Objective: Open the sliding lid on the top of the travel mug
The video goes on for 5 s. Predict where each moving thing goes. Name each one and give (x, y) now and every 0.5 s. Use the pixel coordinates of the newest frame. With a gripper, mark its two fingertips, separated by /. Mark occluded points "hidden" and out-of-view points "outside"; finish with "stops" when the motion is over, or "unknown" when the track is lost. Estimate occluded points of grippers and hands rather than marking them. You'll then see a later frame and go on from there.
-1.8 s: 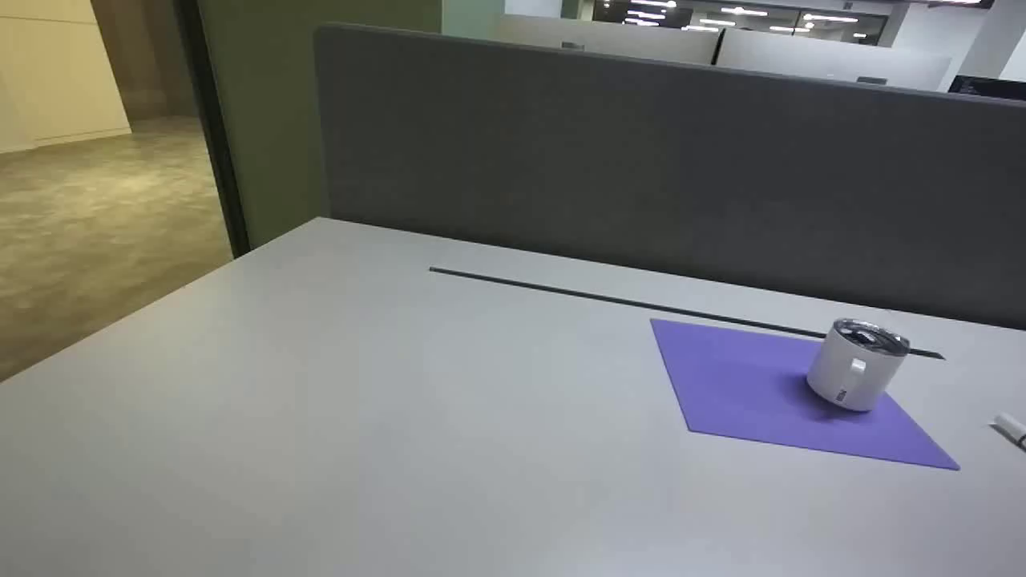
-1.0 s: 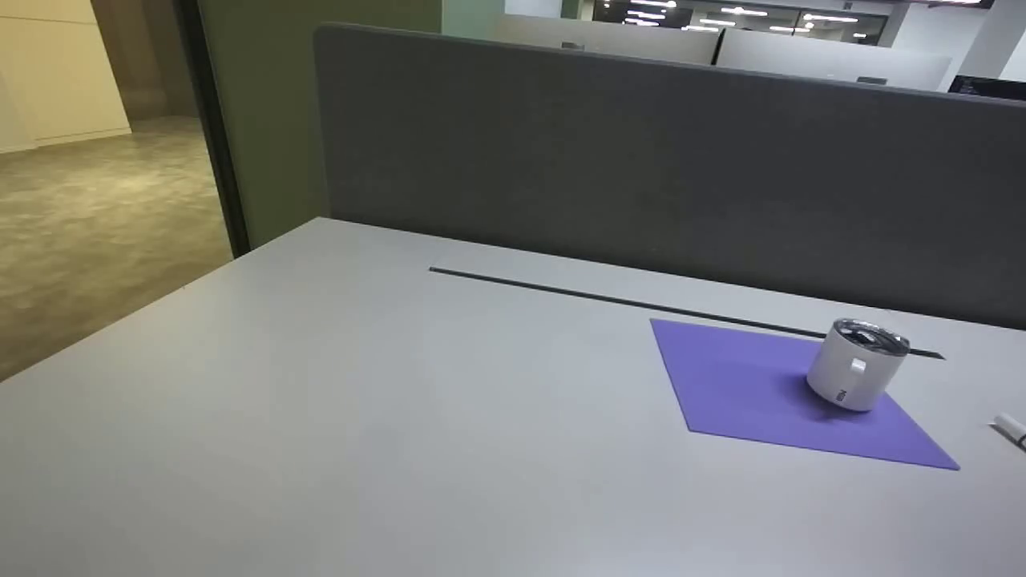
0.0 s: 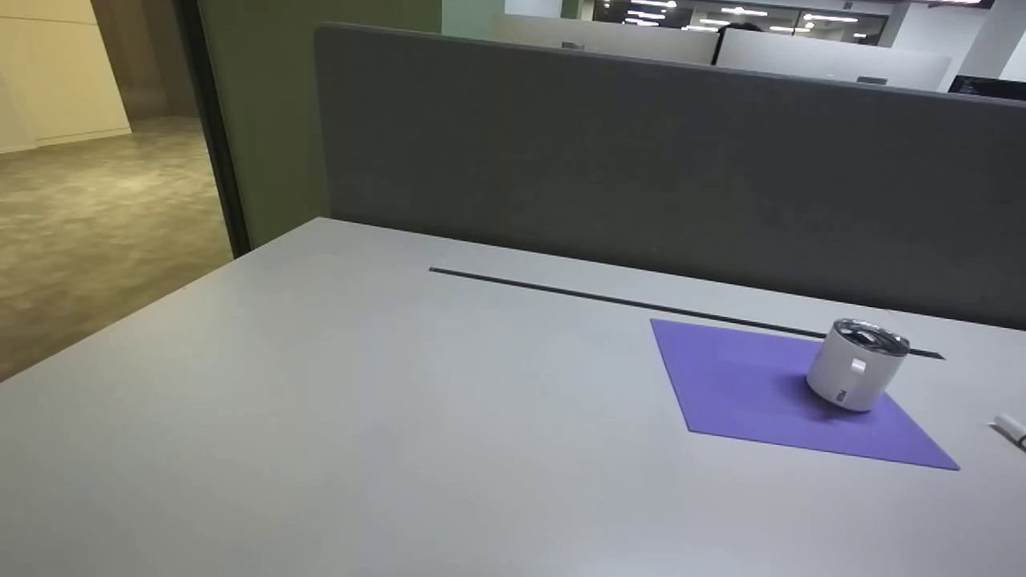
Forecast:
black robot gripper: outside outside outside outside outside outside (899, 182)/(912, 185) (897, 190)/(908, 193) (886, 229)/(897, 232) (869, 277)/(880, 280) (855, 317)/(866, 321)

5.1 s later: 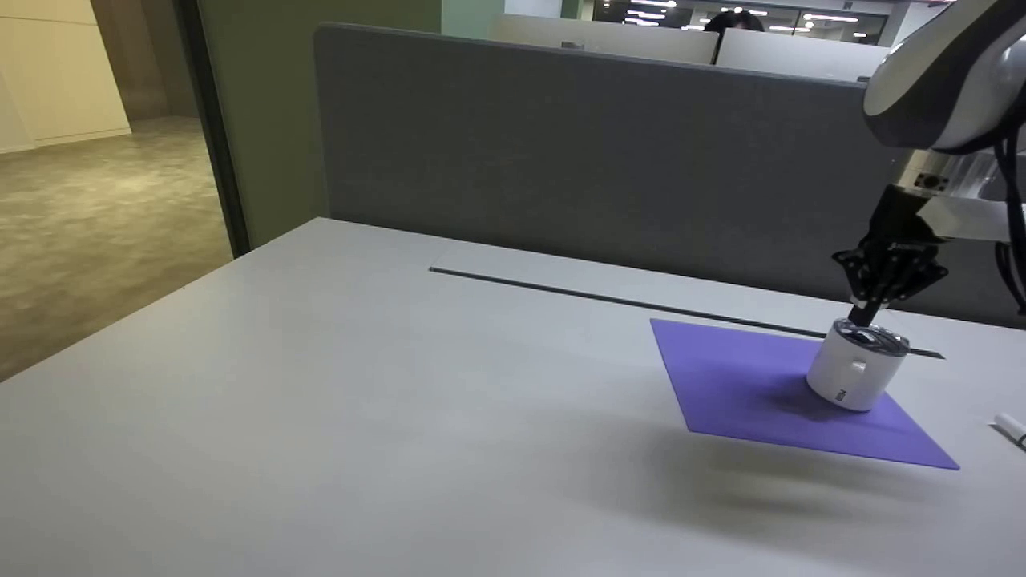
black robot gripper: (853, 322)/(864, 325) (855, 329)/(866, 332) (859, 333)/(870, 337) (863, 336)/(874, 339) (868, 339)/(879, 342) (868, 331)/(879, 334) (867, 319)/(877, 322) (858, 327)/(869, 330) (852, 336)/(864, 339) stops

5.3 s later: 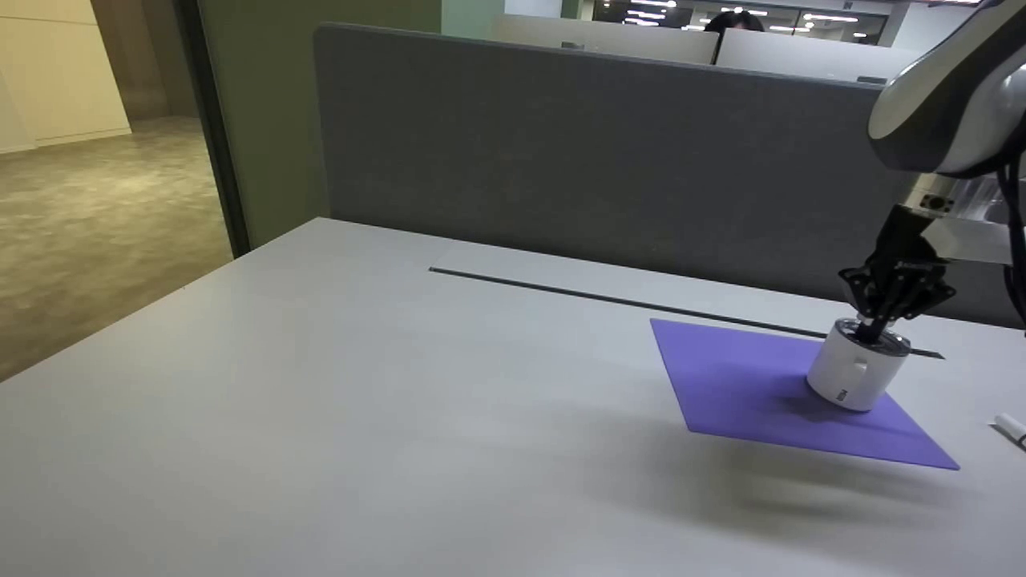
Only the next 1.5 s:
black robot gripper: (861, 338)/(872, 341) (863, 317)/(874, 321) (890, 263)/(912, 268) (928, 237)/(968, 242)

